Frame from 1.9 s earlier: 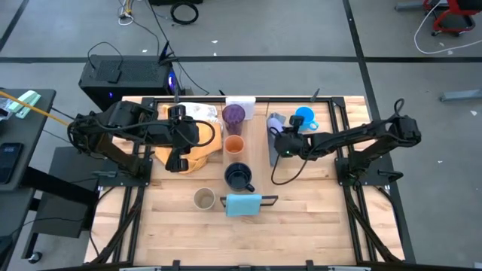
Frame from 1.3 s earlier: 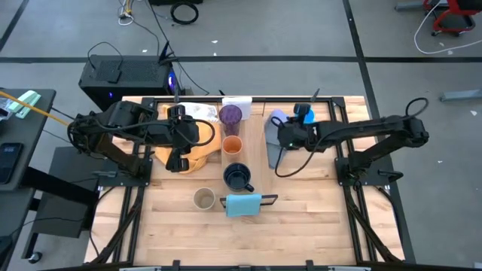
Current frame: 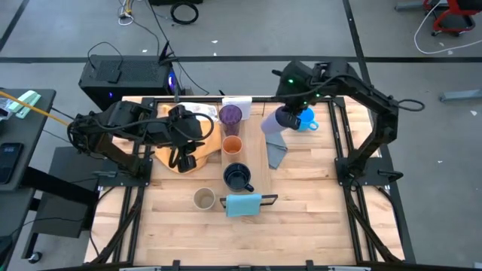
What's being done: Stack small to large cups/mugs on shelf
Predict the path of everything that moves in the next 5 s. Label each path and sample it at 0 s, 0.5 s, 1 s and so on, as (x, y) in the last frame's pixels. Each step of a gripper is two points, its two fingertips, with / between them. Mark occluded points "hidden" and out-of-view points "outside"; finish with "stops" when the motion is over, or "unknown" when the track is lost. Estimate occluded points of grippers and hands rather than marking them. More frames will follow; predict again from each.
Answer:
lavender cup: (276, 120) (275, 124) (287, 138) (308, 157) (306, 168) (307, 169) (308, 170) (305, 172) (303, 175) stops
robot's right gripper: (284, 110)/(284, 110) (283, 112)/(284, 112) (296, 130)/(296, 130) (320, 150)/(320, 150) (313, 161)/(313, 161) (312, 160)/(312, 160) (314, 161)/(314, 161) (312, 164)/(312, 164) (310, 166)/(310, 166) (306, 169)/(308, 165) (313, 150)/(316, 146)

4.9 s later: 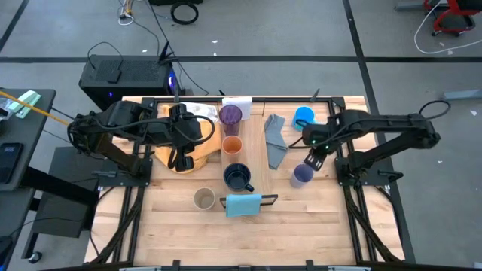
bright blue mug: (304, 119) (304, 119) (304, 119) (304, 119) (304, 119) (303, 117) (303, 115) (303, 115) (294, 120) (278, 134) (272, 151)
robot's right gripper: (312, 157)/(315, 153) (316, 132)/(320, 129) (315, 127)/(319, 124) (314, 124)/(318, 120) (312, 124)/(316, 120) (310, 125)/(314, 121) (310, 122)/(312, 121) (311, 120)/(313, 118) (306, 132)/(307, 130) (290, 150)/(291, 148) (280, 170)/(280, 168)

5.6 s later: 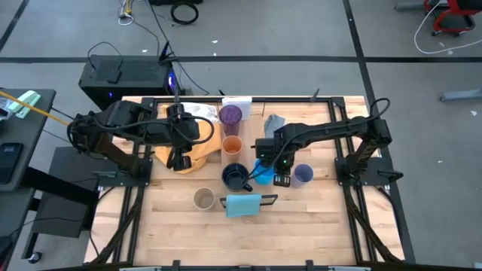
robot's left gripper: (198, 136)/(199, 142) (198, 136)/(199, 142) (198, 136)/(199, 142) (198, 136)/(199, 142) (198, 136)/(199, 141) (198, 136)/(199, 142) (198, 136)/(199, 141) (198, 136)/(199, 142) (198, 136)/(199, 142) (196, 137)/(197, 143) (184, 159)/(186, 164)
robot's right gripper: (280, 176)/(280, 174) (279, 183)/(279, 181) (278, 185)/(278, 183) (276, 184)/(276, 182) (278, 183)/(278, 181) (278, 182)/(278, 180) (277, 183)/(277, 178) (279, 184)/(279, 178) (278, 184)/(279, 178) (280, 174)/(280, 166) (293, 152)/(295, 145)

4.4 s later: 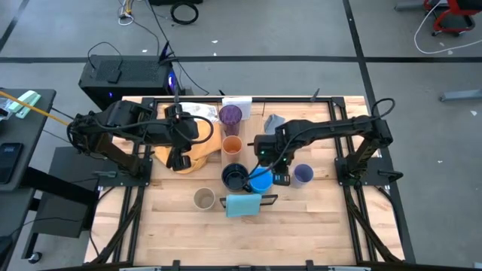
beige cup: (204, 199) (204, 199) (204, 199) (204, 199) (204, 199) (204, 199) (204, 199) (203, 199) (202, 199) (201, 198) (194, 191)
robot's left gripper: (196, 136)/(197, 142) (188, 152)/(189, 157) (198, 174)/(203, 181) (197, 186)/(202, 194) (199, 185)/(203, 194) (200, 185)/(204, 193) (200, 186)/(203, 193) (196, 186)/(199, 193) (199, 190)/(200, 190) (198, 190)/(198, 190) (191, 184)/(191, 184)
robot's right gripper: (276, 177)/(276, 170) (291, 158)/(292, 151) (296, 145)/(298, 138) stops

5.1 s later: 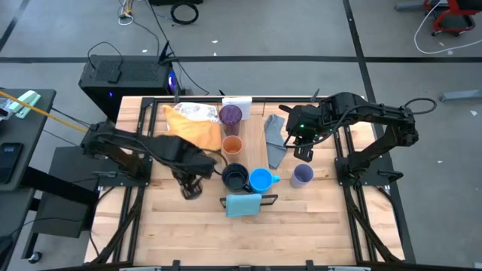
beige cup: (192, 190) (224, 168) (255, 147) (273, 135) (270, 139) (264, 141) (257, 142) (254, 145) stops
robot's left gripper: (188, 179)/(188, 179) (209, 137)/(209, 138) (249, 131)/(249, 131) (261, 120)/(261, 120) (264, 127)/(265, 127) (254, 123)/(254, 123) (249, 131)/(249, 131) (250, 136)/(250, 136) stops
robot's right gripper: (294, 144)/(296, 137) (299, 143)/(301, 136) (304, 141)/(306, 134) (301, 142)/(304, 135) stops

